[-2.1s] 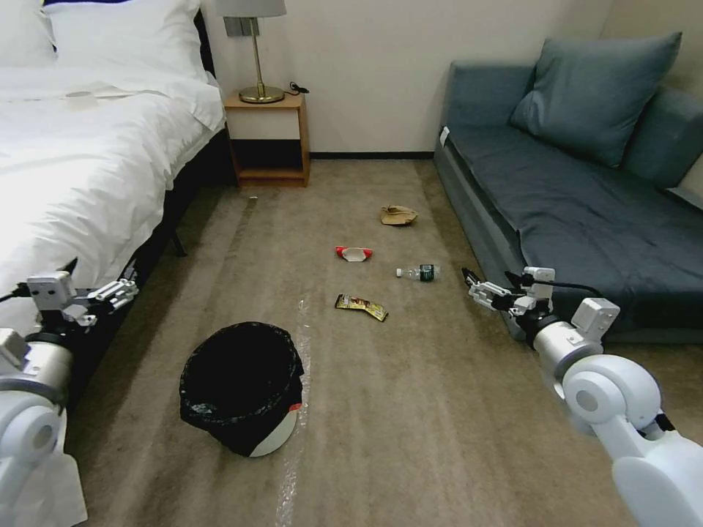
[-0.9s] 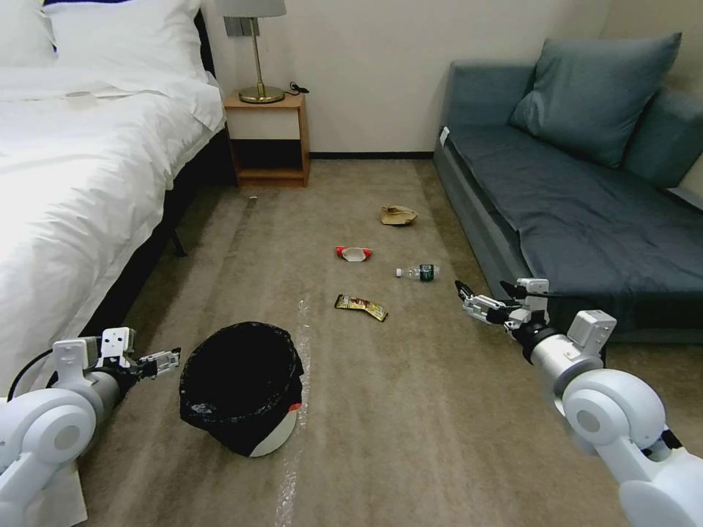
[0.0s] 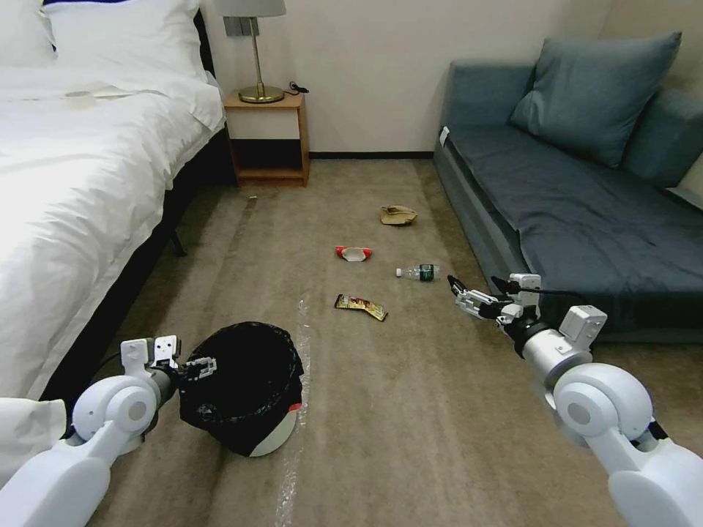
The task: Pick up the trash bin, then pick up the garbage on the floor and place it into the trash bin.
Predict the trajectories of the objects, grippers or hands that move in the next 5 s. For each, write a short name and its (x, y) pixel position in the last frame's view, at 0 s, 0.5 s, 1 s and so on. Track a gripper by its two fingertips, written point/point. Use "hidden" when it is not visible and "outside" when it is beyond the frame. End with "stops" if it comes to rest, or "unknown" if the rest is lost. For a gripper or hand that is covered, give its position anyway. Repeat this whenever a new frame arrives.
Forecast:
trash bin with black liner: (242, 389) (242, 389) (243, 388) (237, 374) (217, 361) (190, 340) (164, 318) (164, 318) (160, 319) (166, 314) (171, 311)
gold snack wrapper: (361, 306) (361, 306) (361, 306) (361, 306) (361, 306) (361, 306) (361, 306) (360, 313) (364, 327) (365, 343) (367, 368)
clear plastic bottle with green label: (418, 272) (418, 272) (418, 272) (418, 272) (418, 272) (418, 272) (418, 272) (418, 279) (424, 290) (427, 302) (433, 323)
crushed red and white paper cup: (354, 254) (354, 254) (354, 254) (354, 254) (354, 254) (354, 254) (354, 254) (353, 258) (355, 268) (356, 279) (358, 296)
robot's left gripper: (173, 368)/(217, 361) (183, 373)/(218, 368) (196, 369)/(206, 368) (191, 368)/(195, 368) (151, 336)/(153, 336) (124, 307)/(125, 307) (111, 293)/(113, 293) (111, 295)/(112, 296) (108, 296)/(109, 296) (113, 291)/(114, 291) (122, 286)/(123, 286)
robot's right gripper: (493, 279)/(451, 278) (492, 280)/(450, 278) (496, 281)/(454, 277) (505, 280)/(462, 276) (501, 288)/(459, 282) (475, 302)/(436, 299) (462, 303)/(425, 304) (459, 303)/(423, 304) (457, 306)/(421, 307) stops

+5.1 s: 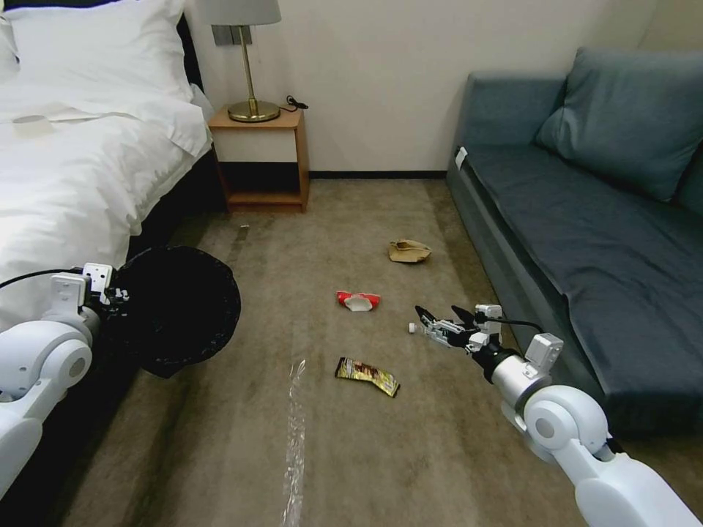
trash bin with black liner: (172, 311) (172, 311) (171, 310) (162, 313) (172, 318) (186, 324) (197, 329) (202, 330) (204, 330) (202, 328) (208, 325)
gold snack wrapper: (368, 374) (370, 405) (371, 437) (371, 440) (371, 440) (371, 440) (371, 441) (371, 442) (370, 440) (370, 436) (370, 410)
clear plastic bottle with green label: (435, 328) (442, 352) (449, 379) stops
crushed red and white paper cup: (358, 301) (359, 320) (360, 342) stops
robot's left gripper: (121, 286)/(123, 287) (120, 287)/(122, 287) (119, 287)/(120, 287) (108, 287)/(109, 287) (139, 295)/(141, 295) (145, 307)/(146, 307) (154, 302)/(155, 302) (162, 301)/(163, 302) stops
robot's right gripper: (454, 308)/(418, 308) (452, 310)/(417, 311) (445, 314)/(410, 316) (431, 331)/(397, 338) (402, 394)/(373, 412) (380, 430)/(356, 454) (361, 426)/(337, 450) (375, 430)/(351, 453) (373, 438)/(357, 451) (363, 449)/(362, 450) (370, 403)/(370, 403)

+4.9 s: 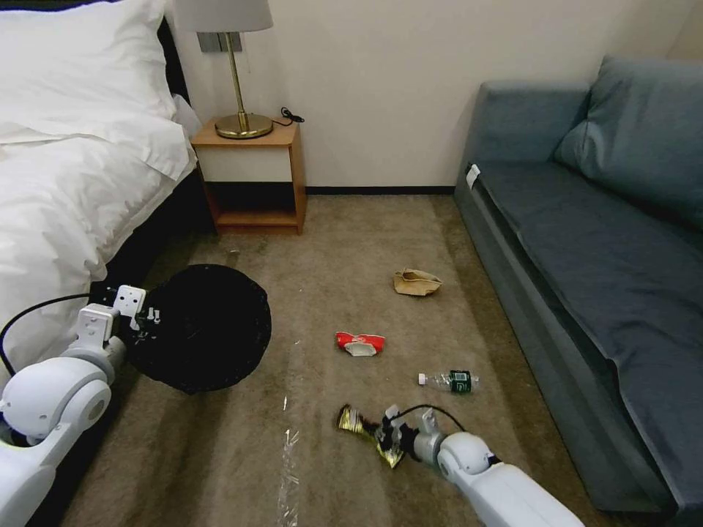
trash bin with black liner: (200, 327) (231, 321) (244, 314) (257, 308) (270, 302) (263, 300) (247, 308) (233, 319) (241, 320) stops
gold snack wrapper: (370, 433) (371, 349) (339, 327) (308, 305) (276, 283) (266, 303) (251, 320) (242, 331) (251, 332) (254, 329) (254, 326)
robot's left gripper: (157, 301)/(158, 301) (188, 298)/(189, 298) (203, 293)/(204, 293) (227, 285)/(228, 285) (225, 285)/(226, 285) (220, 286)/(221, 286) (193, 293)/(194, 293) (189, 306)/(190, 306) (196, 306)/(197, 306) stops
robot's right gripper: (365, 426)/(365, 426) (368, 343)/(368, 343) (350, 270)/(350, 270) (276, 245)/(276, 245) (276, 271)/(270, 274) (286, 269)/(262, 278) (371, 284)/(344, 302) (443, 342)/(427, 369) (449, 358)/(434, 384) (451, 362)/(434, 385) (457, 377)/(439, 397)

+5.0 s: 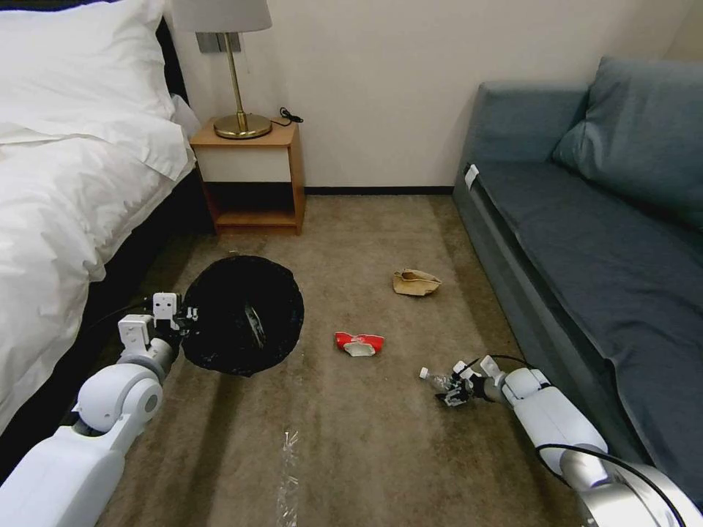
trash bin with black liner: (243, 315) (246, 316) (248, 317) (249, 316) (250, 314) (268, 311) (293, 298) (300, 290) (294, 289) (284, 287) (261, 281)
gold snack wrapper: (254, 326) (257, 326) (259, 326) (260, 325) (261, 325) (277, 322) (301, 311) (307, 301) (301, 297) (293, 294) (271, 286)
clear plastic bottle with green label: (449, 385) (446, 385) (446, 385) (439, 379) (435, 368) (413, 307) (356, 244) (312, 233) (288, 260) (279, 313) (261, 307)
robot's left gripper: (196, 301)/(197, 301) (200, 302)/(201, 302) (202, 303)/(203, 303) (204, 304)/(205, 304) (205, 301)/(206, 301) (221, 301)/(222, 300) (248, 288)/(249, 288) (260, 276)/(261, 276) (252, 277)/(253, 277) (246, 279)/(246, 279) (219, 273)/(220, 272)
robot's right gripper: (457, 377)/(439, 397) (452, 383)/(438, 397) (452, 383)/(438, 397) (441, 380)/(433, 388) (433, 369)/(428, 374) (414, 315)/(409, 320) (358, 234)/(353, 240) (293, 240)/(286, 246) (293, 244)/(274, 260) (293, 237)/(263, 262) (328, 215)/(295, 232)

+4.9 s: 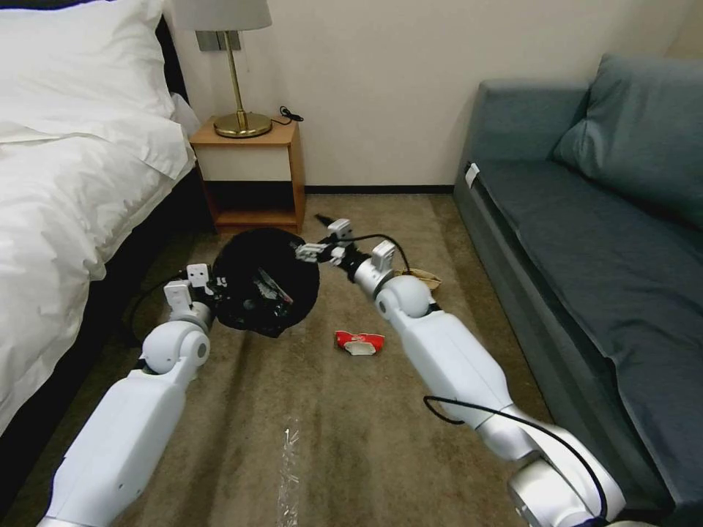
trash bin with black liner: (265, 281) (249, 279) (240, 282) (239, 288) (239, 289) (242, 288) (246, 288) (245, 288) (248, 285) stops
gold snack wrapper: (275, 287) (259, 284) (251, 286) (251, 291) (251, 293) (254, 293) (257, 292) stops
clear plastic bottle with green label: (265, 307) (250, 305) (242, 308) (242, 313) (242, 314) (245, 314) (249, 313) (248, 312) (252, 310) stops
crushed red and white paper cup: (359, 343) (359, 343) (359, 343) (359, 343) (359, 343) (359, 343) (359, 344) (360, 350) (361, 358) (361, 371) (363, 389)
robot's left gripper: (225, 274)/(226, 274) (202, 271)/(203, 271) (194, 276)/(195, 276) (192, 281)/(193, 281) (193, 284)/(194, 284) (195, 282)/(196, 281) (201, 281)/(202, 281) stops
robot's right gripper: (314, 219)/(281, 238) (378, 241)/(347, 256) (380, 292)/(354, 308) (378, 323)/(354, 340) (379, 326)/(355, 343) (386, 319)/(361, 335) (392, 316)/(367, 331) stops

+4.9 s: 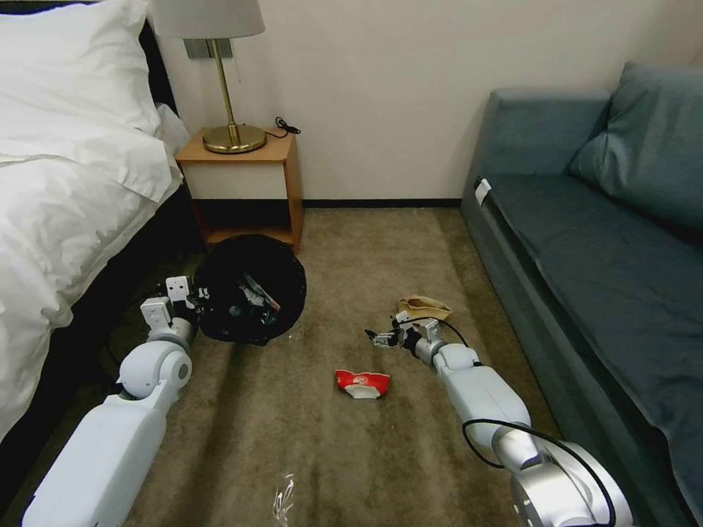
trash bin with black liner: (250, 290) (250, 291) (248, 294) (245, 297) (246, 298) (255, 303) (254, 308) (249, 310) (247, 312) (256, 309) (266, 306)
gold snack wrapper: (260, 292) (260, 294) (259, 296) (256, 300) (257, 302) (264, 305) (262, 311) (259, 313) (257, 314) (265, 312) (275, 309)
clear plastic bottle with green label: (254, 314) (254, 316) (252, 318) (249, 322) (249, 324) (256, 327) (255, 333) (252, 335) (251, 336) (259, 334) (269, 331)
crushed red and white paper cup: (362, 384) (363, 405) (364, 421) (365, 433) (365, 436) (365, 436) (365, 436) (362, 437) (357, 440) (351, 388) (344, 321)
robot's left gripper: (204, 281)/(205, 281) (204, 284)/(205, 284) (205, 285)/(206, 285) (202, 288)/(203, 288) (199, 289)/(200, 289) (214, 293)/(215, 293) (210, 299)/(211, 299) (205, 302)/(207, 302) (203, 303)/(204, 303) (207, 306)/(208, 306) (217, 302)/(218, 302)
robot's right gripper: (392, 317)/(367, 331) (393, 319)/(368, 332) (395, 321)/(369, 334) (393, 335)/(370, 353) (408, 360)/(393, 389) (398, 401)/(384, 435) (392, 424)/(379, 459) (366, 426)/(350, 459) (362, 438)/(351, 458) (356, 449)/(355, 450) (362, 338)/(362, 338)

